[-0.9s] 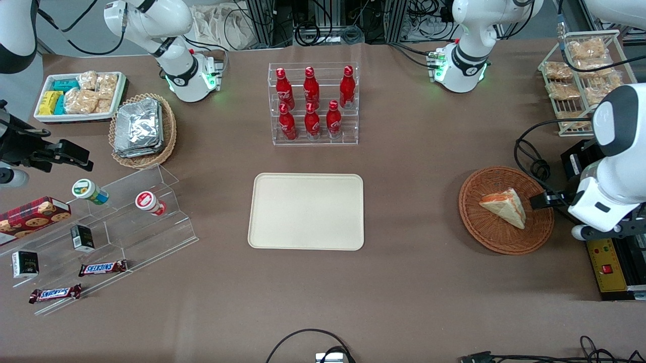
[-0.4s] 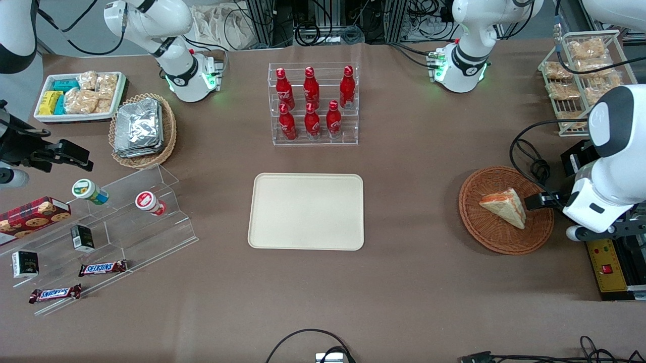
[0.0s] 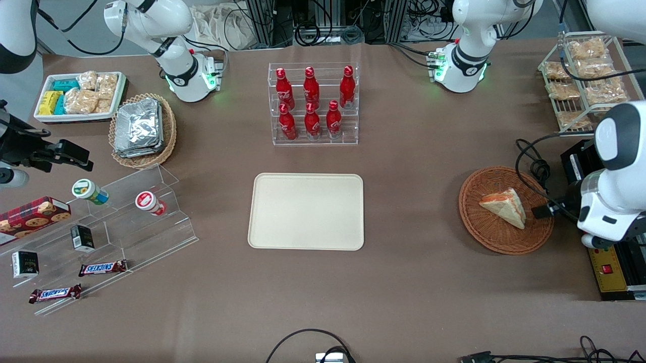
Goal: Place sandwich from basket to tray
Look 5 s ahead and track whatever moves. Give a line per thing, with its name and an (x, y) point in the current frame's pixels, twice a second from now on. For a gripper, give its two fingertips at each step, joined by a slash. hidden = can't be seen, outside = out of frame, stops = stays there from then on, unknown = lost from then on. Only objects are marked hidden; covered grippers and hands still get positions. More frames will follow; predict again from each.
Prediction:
triangular sandwich: (506, 207) (506, 207) (506, 207) (506, 208) (509, 212) (513, 221) (489, 227) (428, 226) (392, 223) hidden hidden
gripper: (536, 211)/(569, 198) (519, 223)/(538, 200) (503, 213)/(520, 192) (496, 211)/(513, 191) (500, 208)/(507, 200) (510, 217)/(516, 211) (498, 217)/(503, 214) (422, 211)/(428, 210) (362, 199)/(368, 198) (345, 196)/(350, 196) (336, 200)/(357, 200)

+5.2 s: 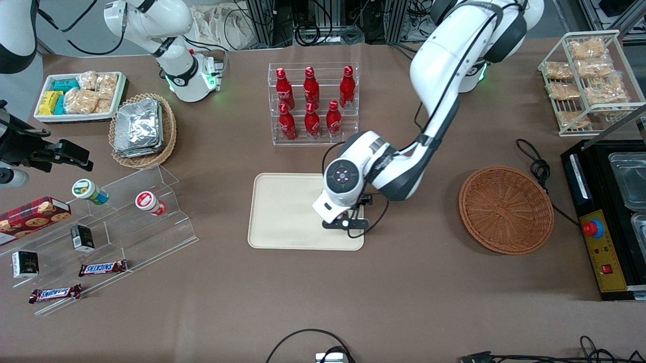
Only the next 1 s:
gripper: (336, 205)/(363, 204) (388, 213)/(421, 206) (450, 197)/(483, 188)

